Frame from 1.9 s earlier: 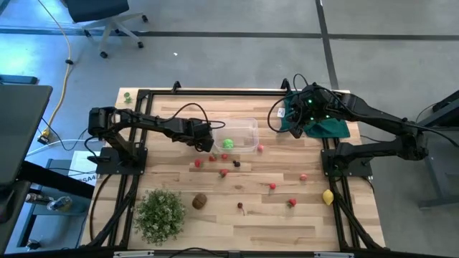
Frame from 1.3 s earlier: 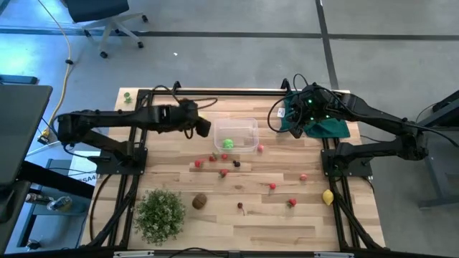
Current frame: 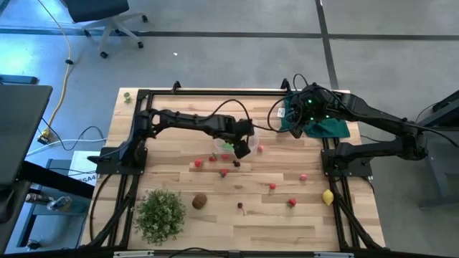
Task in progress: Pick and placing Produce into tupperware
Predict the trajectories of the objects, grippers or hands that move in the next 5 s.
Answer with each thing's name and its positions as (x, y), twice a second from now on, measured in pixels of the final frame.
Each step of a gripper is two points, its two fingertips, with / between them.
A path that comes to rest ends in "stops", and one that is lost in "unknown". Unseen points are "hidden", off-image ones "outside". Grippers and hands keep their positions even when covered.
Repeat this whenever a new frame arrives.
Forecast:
robot's left gripper: (237, 135)/(241, 143) (236, 135)/(240, 143) (236, 131)/(239, 139) (236, 131)/(239, 140) (233, 139)/(237, 147) (203, 127)/(208, 136) (192, 145)/(197, 154) (194, 156)/(196, 165) (197, 157)/(199, 165) (198, 155)/(200, 163) (197, 153)/(200, 165)

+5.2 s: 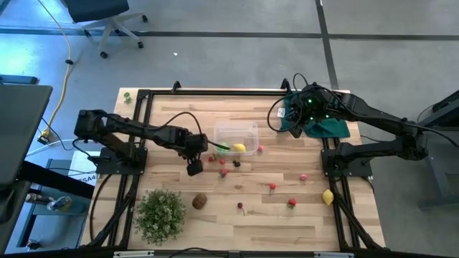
large red strawberry: (198, 163) hidden hidden hidden hidden hidden hidden (201, 149) hidden hidden hidden
robot's left gripper: (196, 154)/(200, 166) (198, 157)/(201, 168) (199, 157)/(202, 168) (199, 159)/(201, 166) (199, 158)/(201, 165) (198, 159)/(200, 165) (198, 156)/(201, 163) (206, 136)/(210, 143) (222, 119)/(225, 128) (232, 132)/(233, 141) (231, 137)/(232, 144)

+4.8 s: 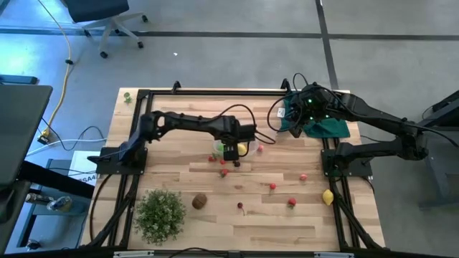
robot's left gripper: (230, 136)/(231, 144) (231, 137)/(232, 144) (231, 136)/(232, 144) (231, 134)/(232, 145) (230, 132)/(232, 143) (227, 130)/(230, 142) (210, 139)/(212, 151) (195, 173)/(201, 183) (195, 194)/(205, 202) stops

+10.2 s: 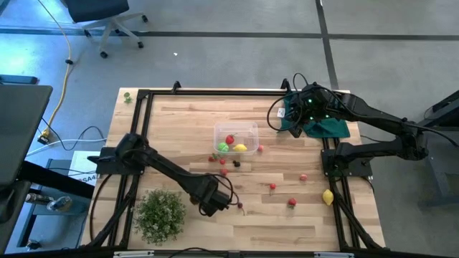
brown kiwi: (196, 197) hidden hidden hidden hidden hidden hidden hidden hidden (242, 135) (242, 135)
robot's left gripper: (194, 191)/(202, 200) (208, 152)/(216, 161) (230, 117)/(237, 129) (240, 135)/(243, 145) (239, 135)/(242, 145) (236, 132)/(239, 142) (234, 131)/(237, 140) (238, 131)/(241, 141) (237, 131)/(240, 141) (227, 129)/(230, 138) (219, 139)/(222, 150)

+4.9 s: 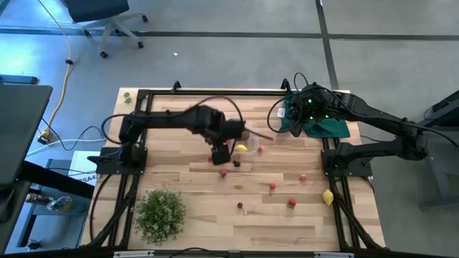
robot's left gripper: (219, 137)/(222, 148) (220, 147)/(223, 157) (213, 150)/(216, 159) (205, 151)/(208, 159) (208, 146)/(210, 154) (209, 149)/(211, 158) (212, 153)/(213, 161) (210, 156)/(211, 164) (211, 155)/(213, 163) stops

